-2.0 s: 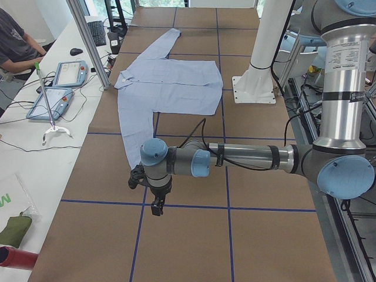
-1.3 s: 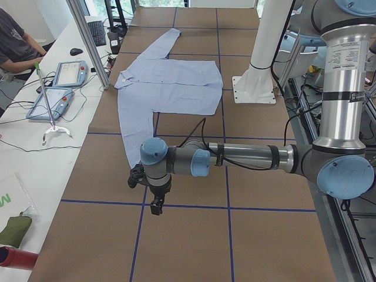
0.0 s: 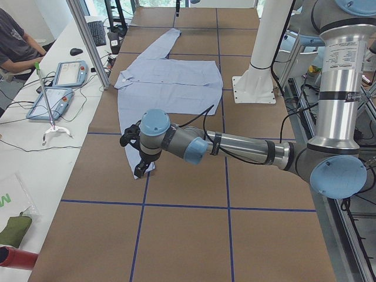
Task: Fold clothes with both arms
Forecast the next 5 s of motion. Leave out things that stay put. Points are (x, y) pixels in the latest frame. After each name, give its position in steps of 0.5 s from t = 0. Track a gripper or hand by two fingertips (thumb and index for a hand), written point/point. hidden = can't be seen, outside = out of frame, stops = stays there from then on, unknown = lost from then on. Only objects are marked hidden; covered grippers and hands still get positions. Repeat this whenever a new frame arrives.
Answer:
human hand with wristwatch: outside outside outside outside outside (39, 48)/(40, 49) (5, 18)/(1, 22) (4, 16)/(0, 18) (3, 15)/(0, 15) (2, 14)/(0, 11) (2, 13)/(2, 10)
robot's right gripper: (178, 17)/(178, 13) (179, 23)/(180, 19) (180, 28)/(181, 24) (181, 31)/(182, 27) (181, 33)/(182, 30) (181, 33)/(181, 30) (181, 33)/(181, 31) (181, 33)/(181, 31) (181, 33)/(181, 31) (181, 32)/(181, 32) (178, 29)/(178, 29)

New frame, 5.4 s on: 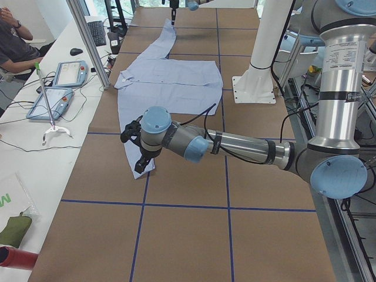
human hand with wristwatch: (3, 12)/(4, 8) (24, 31)/(27, 30) (45, 50)/(49, 51) outside outside outside outside outside outside outside outside
robot's left gripper: (142, 170)/(154, 153) (142, 170)/(154, 153) (142, 172)/(154, 155) (143, 174)/(155, 157) (143, 176)/(155, 159) (143, 177)/(155, 160) (142, 178)/(154, 160) (142, 177)/(153, 160) (141, 175)/(152, 158) (141, 170)/(148, 153) (141, 172)/(145, 155)
robot's right gripper: (173, 26)/(173, 26) (165, 24)/(165, 24) (159, 32)/(159, 32) (153, 45)/(153, 45) (147, 55)/(147, 55) (149, 71)/(149, 71) (154, 87)/(154, 87) (153, 93)/(153, 90) (153, 92)/(153, 85) (154, 71)/(155, 64) (160, 38)/(160, 30)

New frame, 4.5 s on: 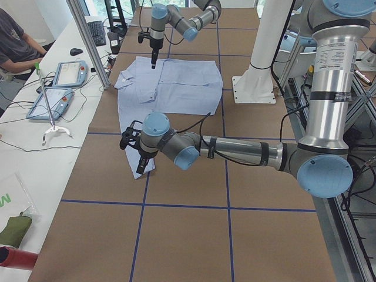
robot's left gripper: (141, 170)/(148, 153) (141, 172)/(145, 155) (141, 174)/(144, 158) (147, 173)/(148, 157) (147, 175)/(148, 161) (145, 173)/(145, 163) (145, 173)/(145, 165) (146, 173)/(145, 165) (146, 171)/(146, 166) stops
robot's right gripper: (154, 70)/(155, 63) (160, 36)/(160, 29) (168, 18)/(166, 12) (170, 16)/(168, 10) stops

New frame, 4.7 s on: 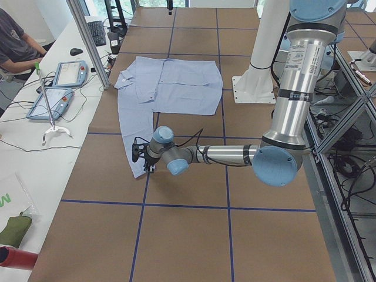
light blue long-sleeved shirt: (162, 96) (162, 95) (163, 95) (163, 94) (164, 92) (166, 89) (167, 87) stops
robot's left gripper: (146, 170)/(146, 167) (146, 168)/(146, 168) (145, 160)/(145, 160) (144, 142)/(144, 142) (139, 113)/(139, 113) (145, 81)/(145, 81) (148, 55)/(148, 55) (154, 45)/(154, 45) (156, 53)/(156, 53) (169, 61)/(169, 61) (176, 62)/(175, 59)
robot's right gripper: (171, 16)/(169, 10) (171, 17)/(170, 11) (171, 17)/(170, 11) (172, 17)/(171, 11) (175, 16)/(173, 10) (176, 16)/(175, 10) stops

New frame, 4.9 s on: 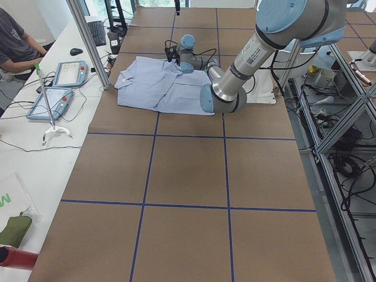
robot's left gripper: (176, 62)/(175, 60) (179, 68)/(176, 55) (180, 74)/(178, 61) (185, 84)/(185, 71) (186, 88)/(186, 75) stops
robot's right gripper: (179, 16)/(177, 10) (179, 17)/(178, 11) (180, 22)/(180, 18) (189, 32)/(190, 29) (201, 47)/(201, 43) (209, 57)/(210, 52) (213, 63)/(213, 57) (214, 64)/(214, 58) (214, 64)/(214, 59) stops

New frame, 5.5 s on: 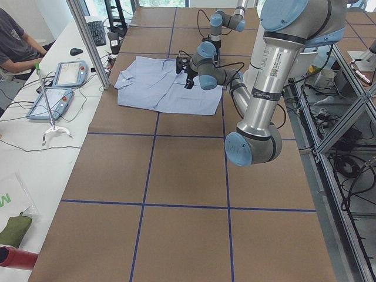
robot's left gripper: (185, 87)/(185, 74) (186, 87)/(185, 73) (185, 87)/(185, 74) (185, 88)/(185, 74) (185, 90)/(185, 76) (194, 102)/(192, 89) (205, 110)/(202, 98) (210, 113)/(206, 103) (212, 115)/(209, 106) stops
robot's right gripper: (216, 65)/(216, 61) (216, 64)/(216, 61) (216, 64)/(216, 61) (216, 63)/(216, 63) (215, 62)/(215, 62) (213, 61)/(213, 60) (211, 59)/(211, 59) stops

